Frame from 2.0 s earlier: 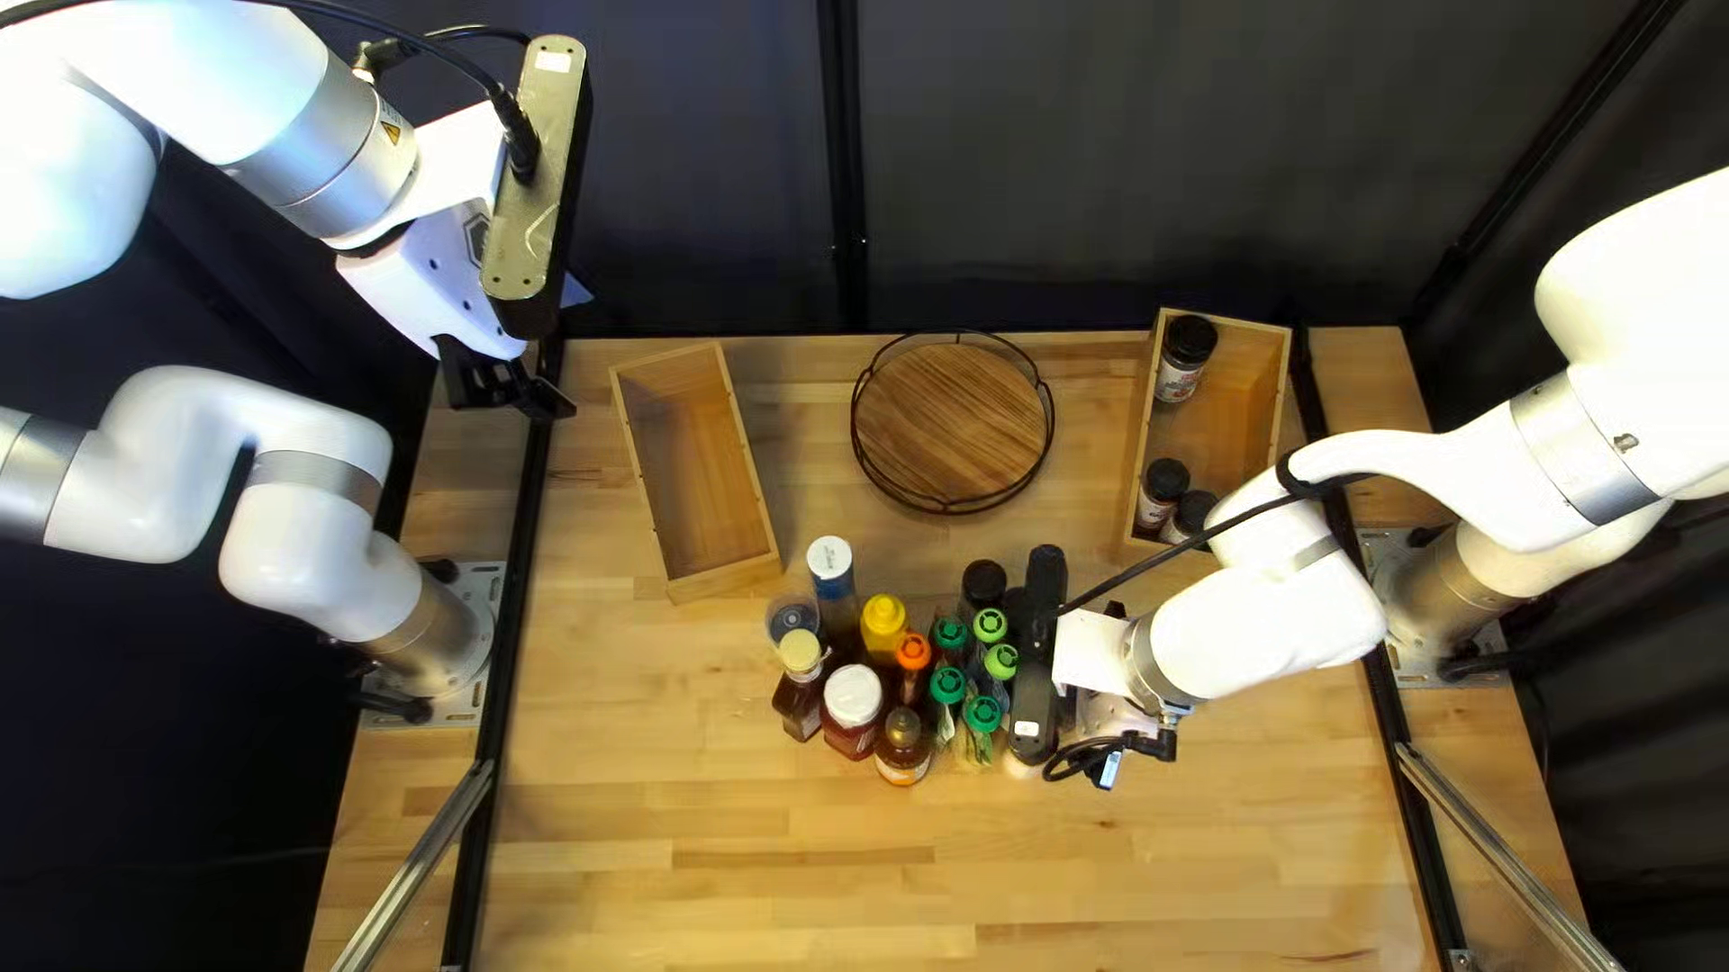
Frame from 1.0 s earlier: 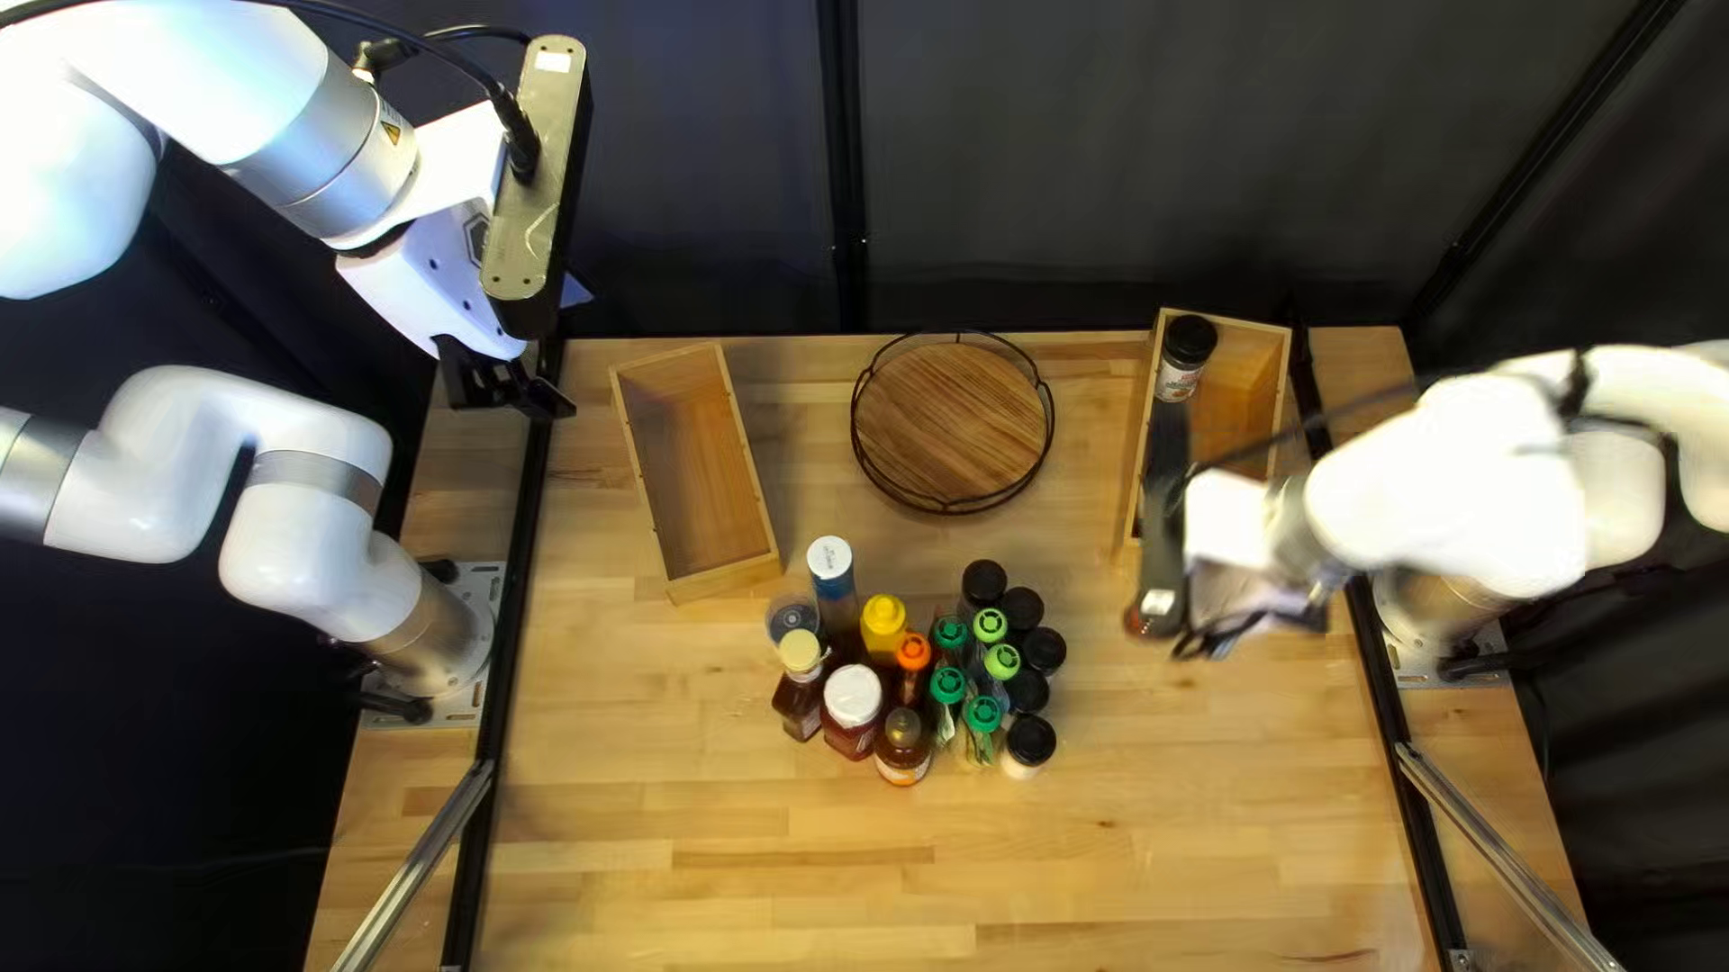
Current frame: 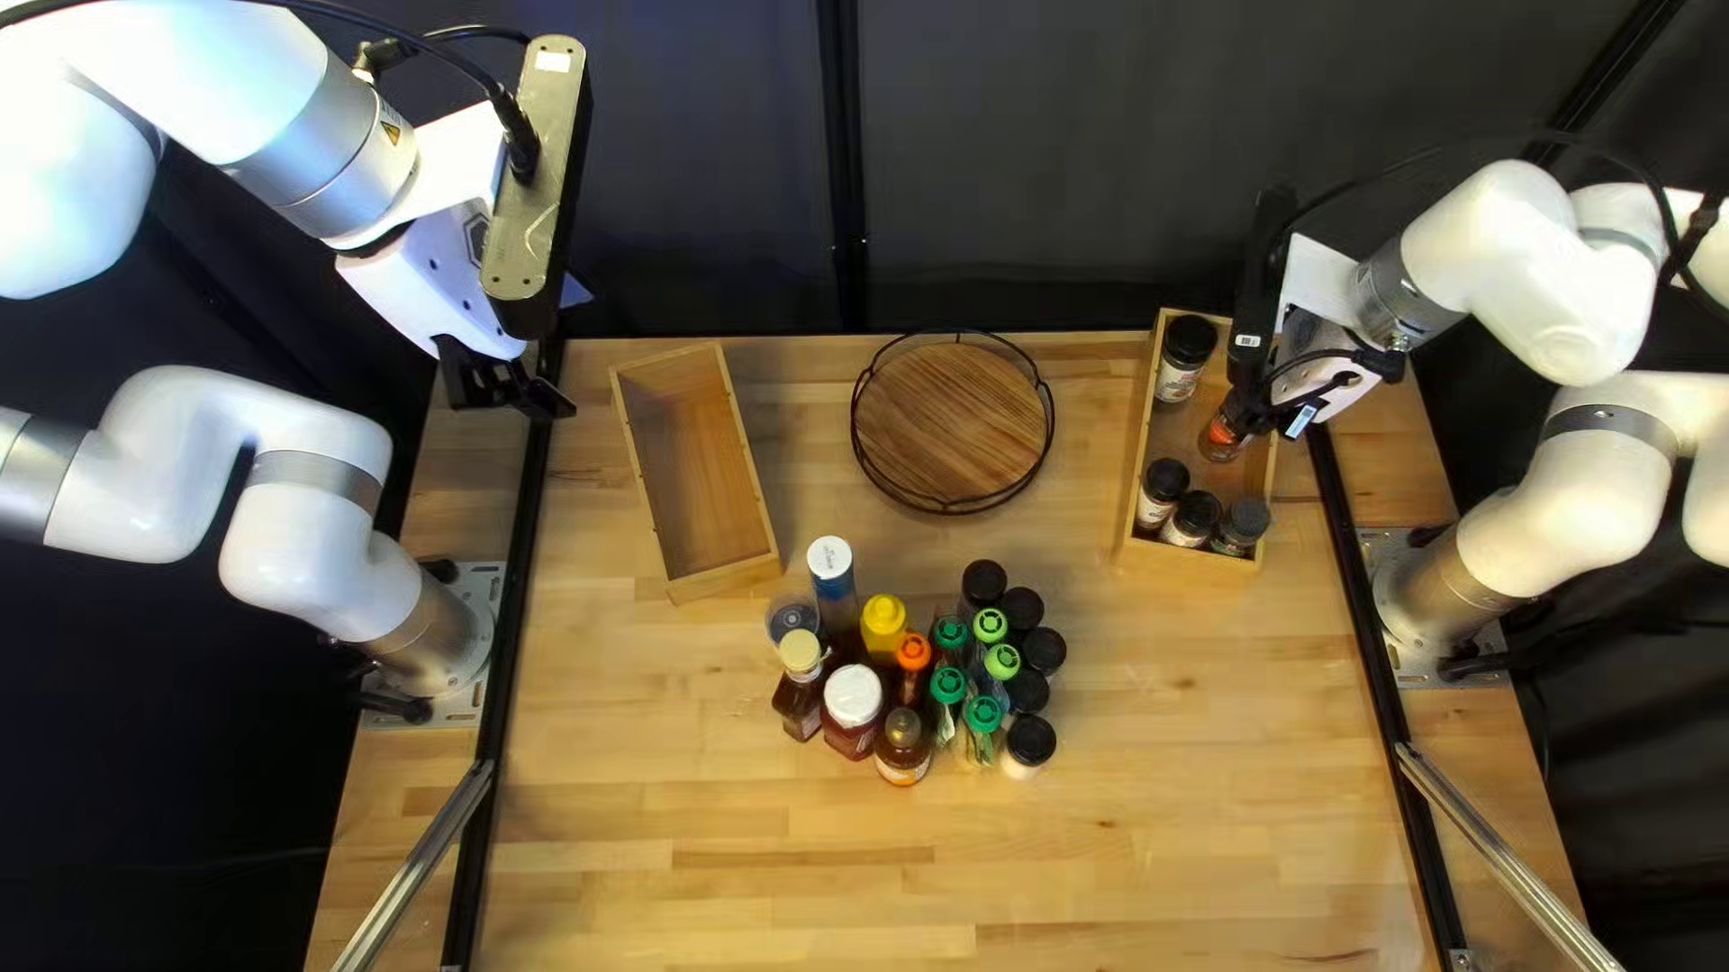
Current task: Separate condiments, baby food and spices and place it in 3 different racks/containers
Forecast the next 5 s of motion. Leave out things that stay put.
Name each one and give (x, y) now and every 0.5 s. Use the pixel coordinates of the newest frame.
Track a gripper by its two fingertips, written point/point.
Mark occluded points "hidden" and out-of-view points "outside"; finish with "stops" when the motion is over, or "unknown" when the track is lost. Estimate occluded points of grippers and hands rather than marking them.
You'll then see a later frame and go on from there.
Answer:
red spice jar with black lid: (1227, 429) (1221, 435) (1214, 453) (1208, 468) (1208, 470) hidden hidden hidden (1208, 470) (1208, 470) hidden
robot's right gripper: (1249, 400)/(1249, 400) (1238, 419)/(1238, 419) (1227, 440)/(1227, 440) (1230, 479)/(1224, 415) (1239, 481)/(1226, 400) (1171, 556)/(1147, 469) (1134, 610)/(1084, 532) (1087, 613)/(1029, 545) (1097, 645)/(1042, 571) (1102, 706)/(1063, 622) (1084, 701)/(1051, 616)

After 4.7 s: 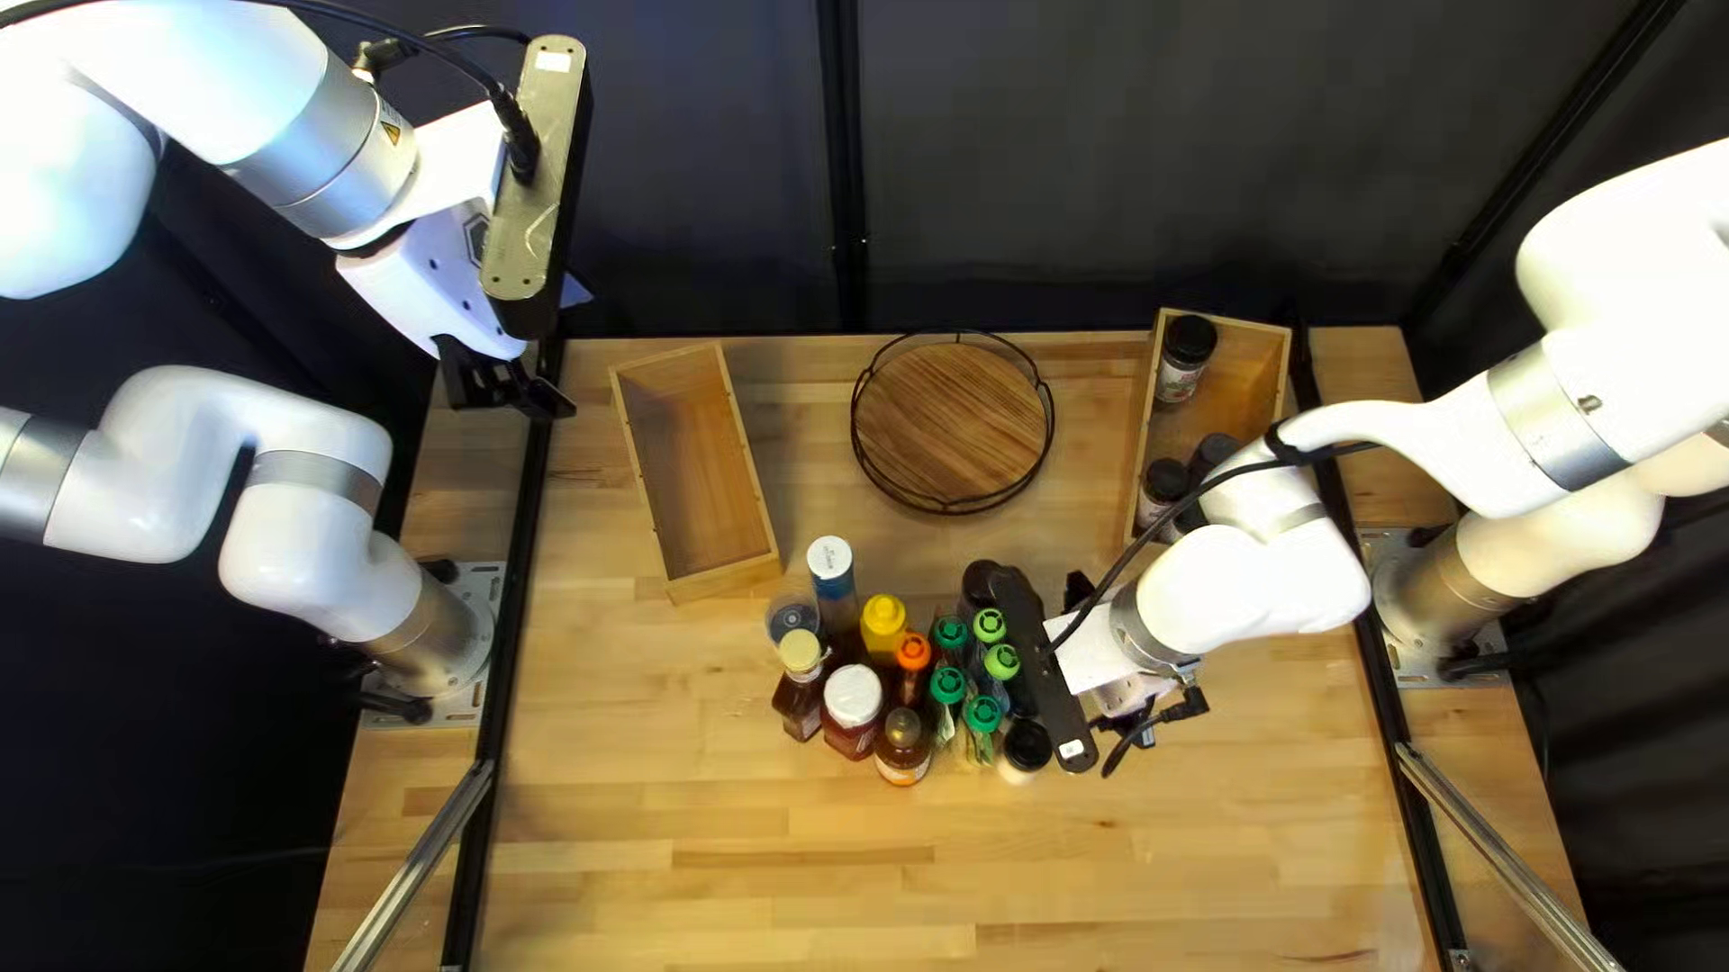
white-labelled spice jar with black lid: hidden hidden hidden hidden (1135, 545) (1154, 475) (1178, 403) (1182, 408) (1179, 430) stops
robot's right gripper: (1094, 712)/(1058, 628) (1073, 696)/(1039, 612) (1051, 690)/(1025, 627) (1044, 659)/(1042, 655) (1107, 602)/(1107, 602) (1165, 446)/(1165, 446) (1191, 367)/(1191, 367) (1193, 384)/(1193, 384) (1184, 410)/(1184, 410) (1189, 417)/(1189, 417) (1195, 426)/(1193, 396)

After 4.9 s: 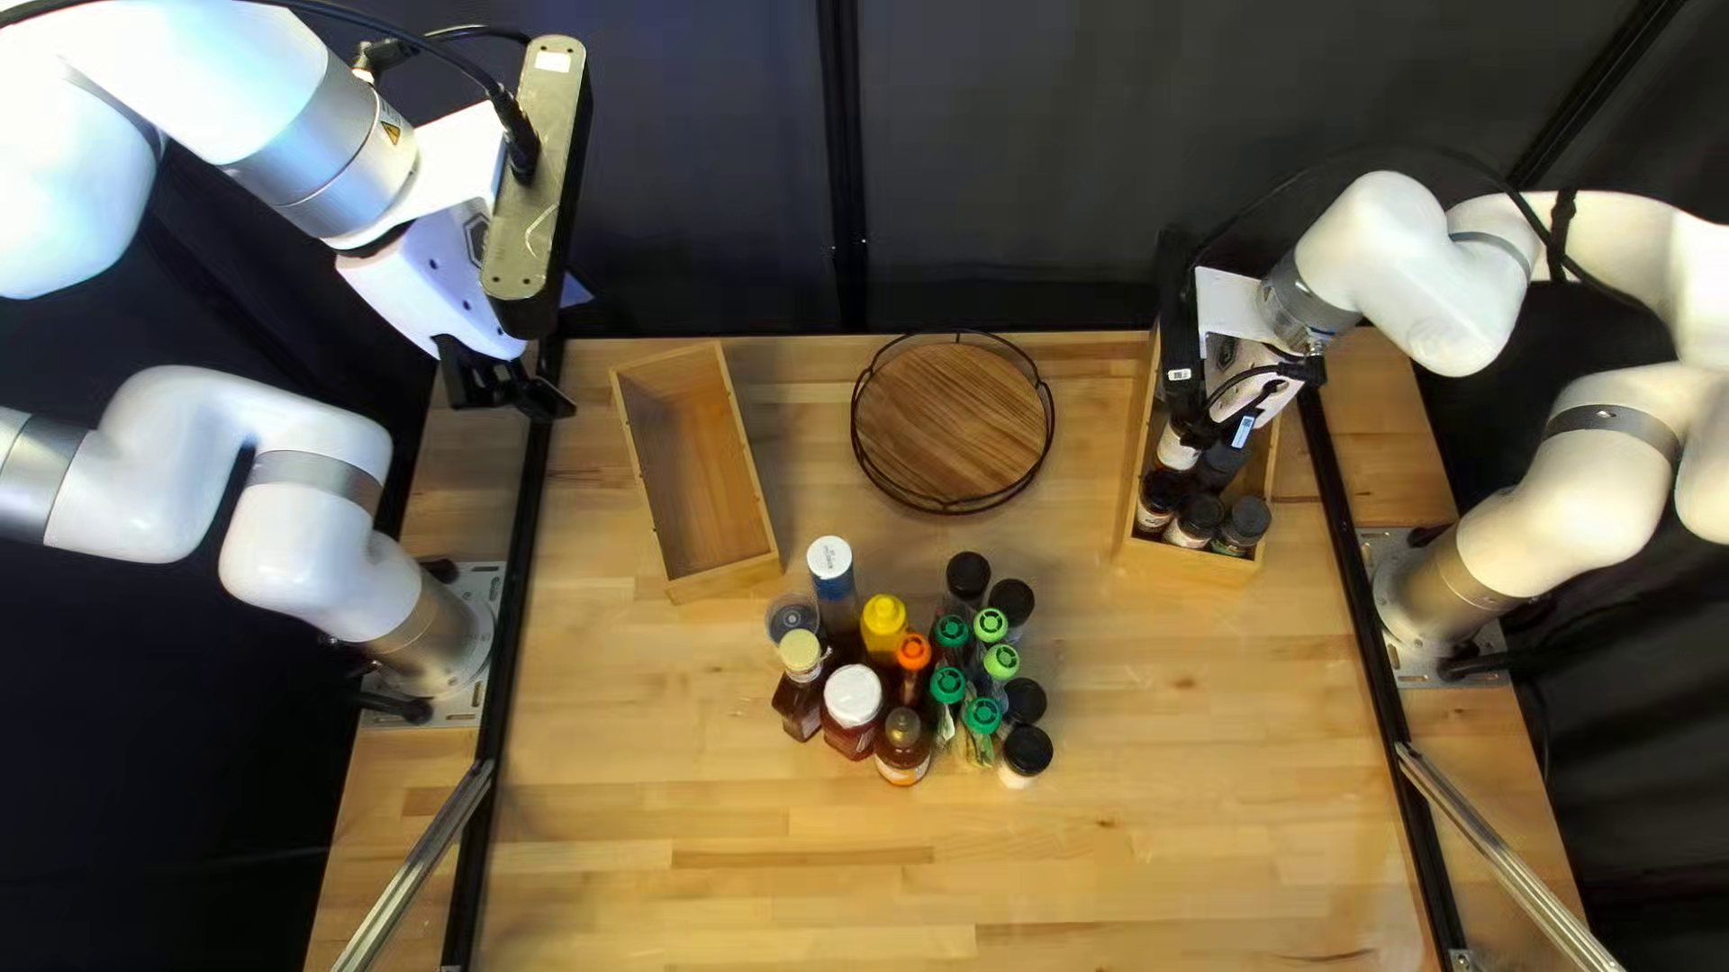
grey spice jar with black lid: (1008, 616) (1008, 616) (1008, 616) (1008, 616) (1008, 616) (1008, 616) hidden (1062, 672) stops
robot's right gripper: (1191, 424)/(1190, 409) (1197, 451)/(1193, 376) (1201, 468)/(1191, 386) (1155, 549)/(1132, 457) (1113, 650)/(1082, 554) (1077, 622)/(1035, 540) (1042, 628)/(1000, 560) (1026, 582)/(1026, 582) (1073, 534)/(1073, 534) (1126, 589)/(1092, 501) (1093, 698)/(1089, 609)

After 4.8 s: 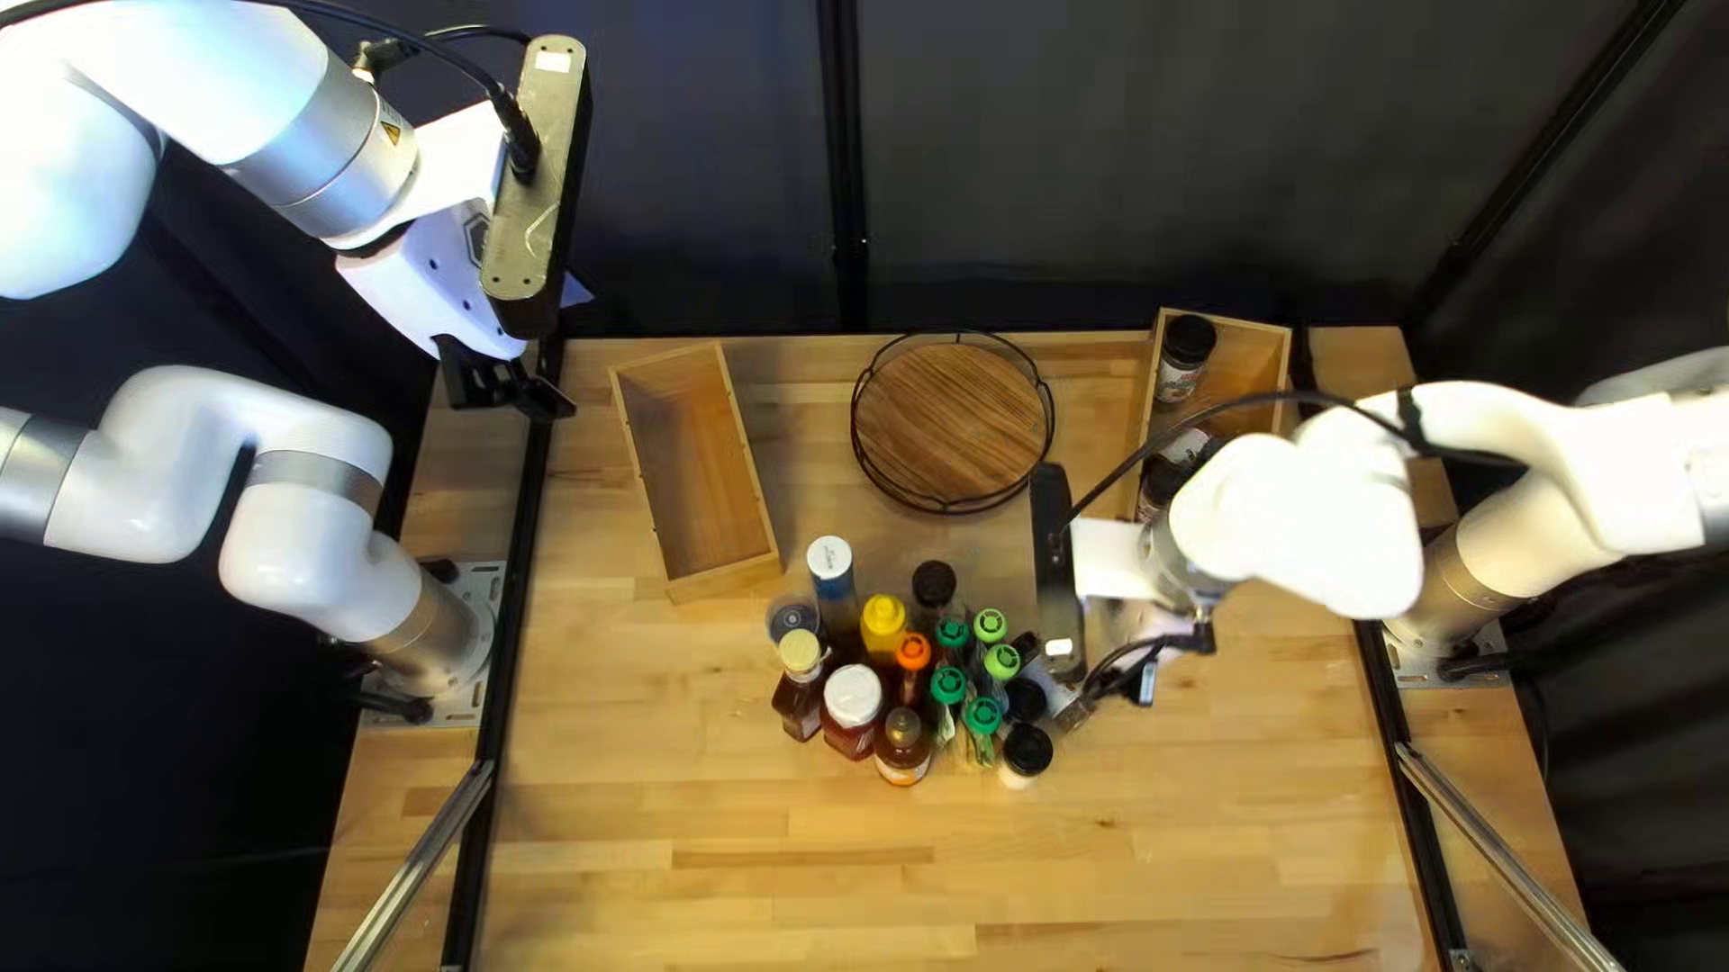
grey spice jar with black lid: (1062, 672) hidden hidden (1054, 672) (1052, 674) (1082, 616) (1134, 517) (1181, 432) (1208, 405) stops
robot's right gripper: (1102, 674)/(1092, 584) (1076, 727)/(1085, 640) (1067, 739)/(1085, 654) (1065, 729)/(1090, 649) (1067, 692)/(1068, 691) (1113, 685)/(1113, 685) (1178, 582)/(1178, 582) (1237, 439)/(1237, 439) (1284, 391)/(1284, 391) (1261, 369)/(1261, 369) (1237, 360)/(1237, 360)

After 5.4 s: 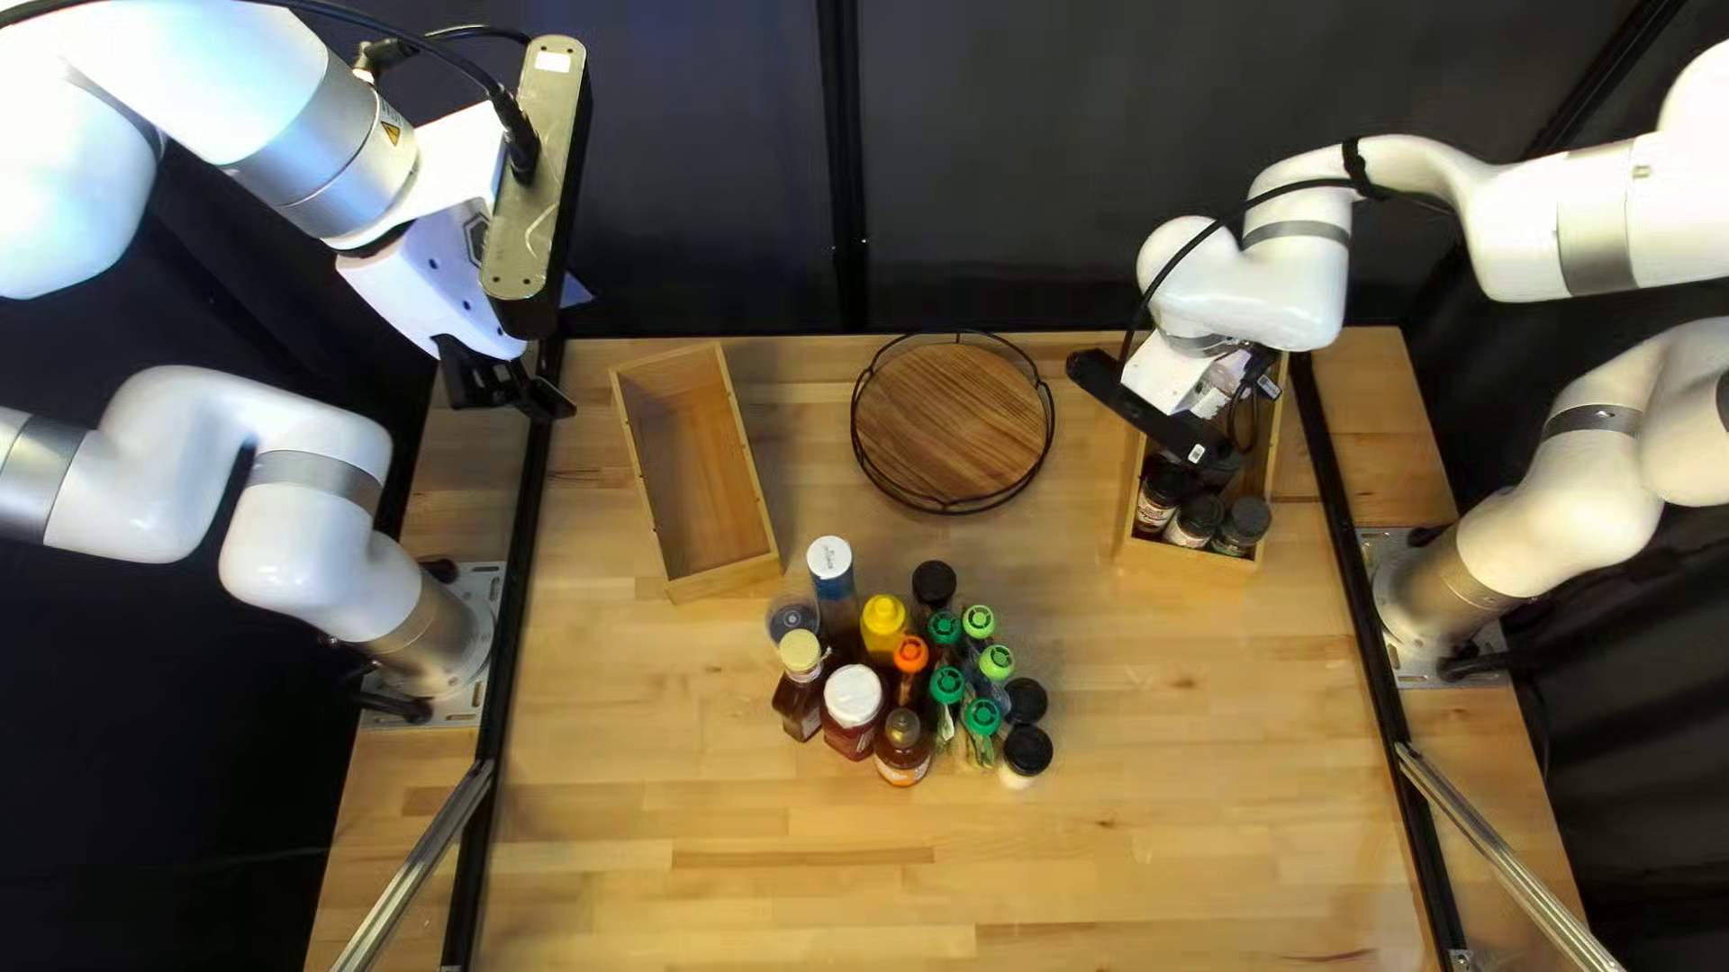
robot's right gripper: (1249, 396)/(1187, 356) (1255, 405)/(1191, 347) (1182, 507)/(1122, 434) (1101, 619)/(1045, 535) (1102, 707)/(1060, 617) (1096, 797)/(1074, 697) (1099, 756)/(1074, 665) (1080, 731)/(1049, 643) (1052, 732)/(1018, 645) (1037, 727)/(1006, 657) (1022, 693)/(1022, 693)

